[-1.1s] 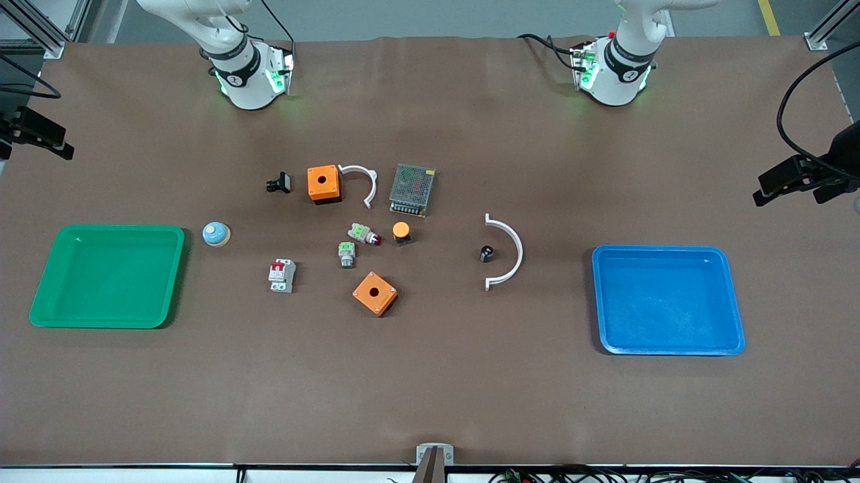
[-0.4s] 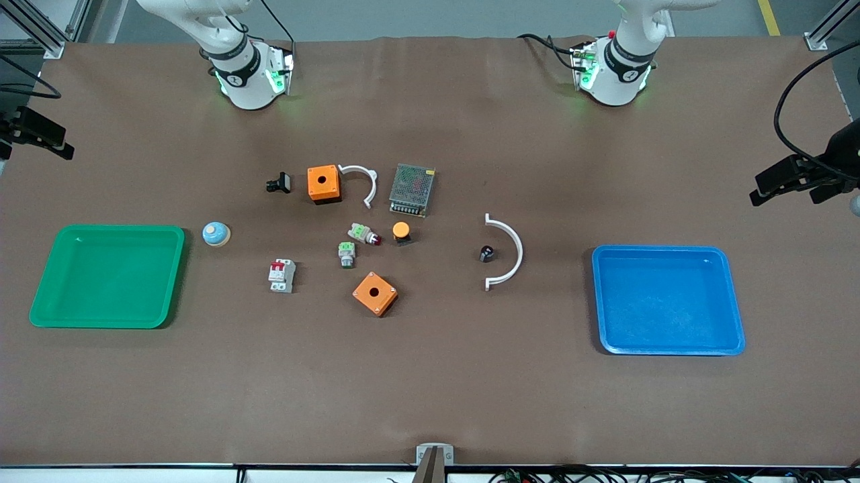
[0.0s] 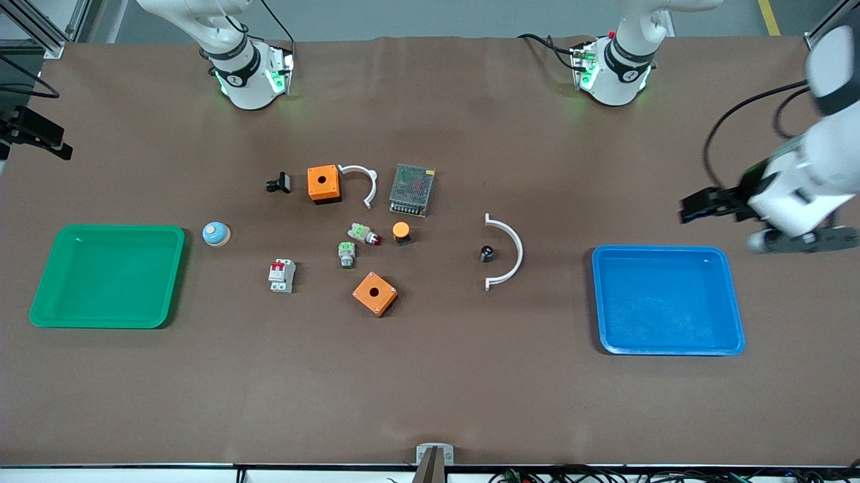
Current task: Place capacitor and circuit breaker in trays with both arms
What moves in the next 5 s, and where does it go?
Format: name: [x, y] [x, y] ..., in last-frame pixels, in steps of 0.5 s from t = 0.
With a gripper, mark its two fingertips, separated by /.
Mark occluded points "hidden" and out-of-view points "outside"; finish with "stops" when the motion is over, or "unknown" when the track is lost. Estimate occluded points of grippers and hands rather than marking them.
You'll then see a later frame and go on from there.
white circuit breaker with red switches: [282, 275] [282, 275] [282, 275] [282, 275] [282, 275] [282, 275] [282, 275] [270, 277] [243, 281] [217, 285] [136, 279]
small black cylindrical capacitor: [486, 252] [486, 252] [486, 252] hidden hidden hidden hidden hidden hidden [621, 282] [659, 288]
robot's left gripper: [683, 219]/[733, 217] [560, 247]/[603, 242] [490, 264]/[529, 255] [471, 262]/[506, 254] [474, 250]/[507, 243] [471, 254]/[504, 247] [473, 257]/[498, 252] [479, 256]/[491, 254] [500, 262]/[513, 259] [596, 282]/[610, 279] [660, 291]/[674, 288]
robot's right gripper: [10, 154]/[69, 155] [18, 175]/[75, 176] [65, 231]/[115, 231] [156, 253]/[200, 257] [219, 268]/[257, 269] [246, 280]/[282, 281] [260, 279]/[295, 279] [267, 276]/[296, 276] [276, 277]/[290, 277] [234, 284]/[249, 285] [119, 282]/[135, 283]

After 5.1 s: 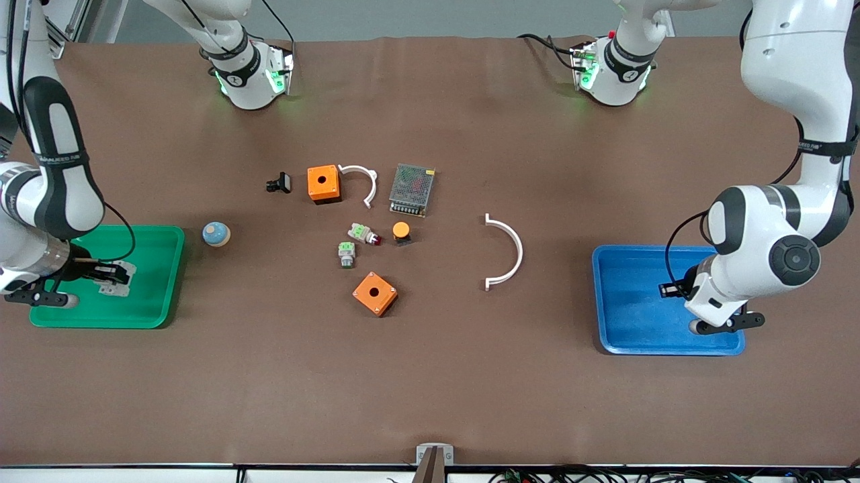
robot's left gripper: [665, 293]/[679, 291] [656, 302]/[669, 300] [655, 301]/[669, 298] [663, 301]/[697, 296] [718, 233]/[765, 228] [741, 192]/[796, 190] [752, 193]/[809, 190] stops
robot's right gripper: [110, 279]/[125, 280] [102, 275]/[117, 276] [102, 274]/[121, 276] [70, 284]/[106, 282] [81, 288]/[122, 287] [107, 270]/[151, 269] [89, 240]/[136, 240] [70, 231]/[118, 233] [59, 232]/[110, 233] [66, 220]/[117, 221] [48, 186]/[101, 187]

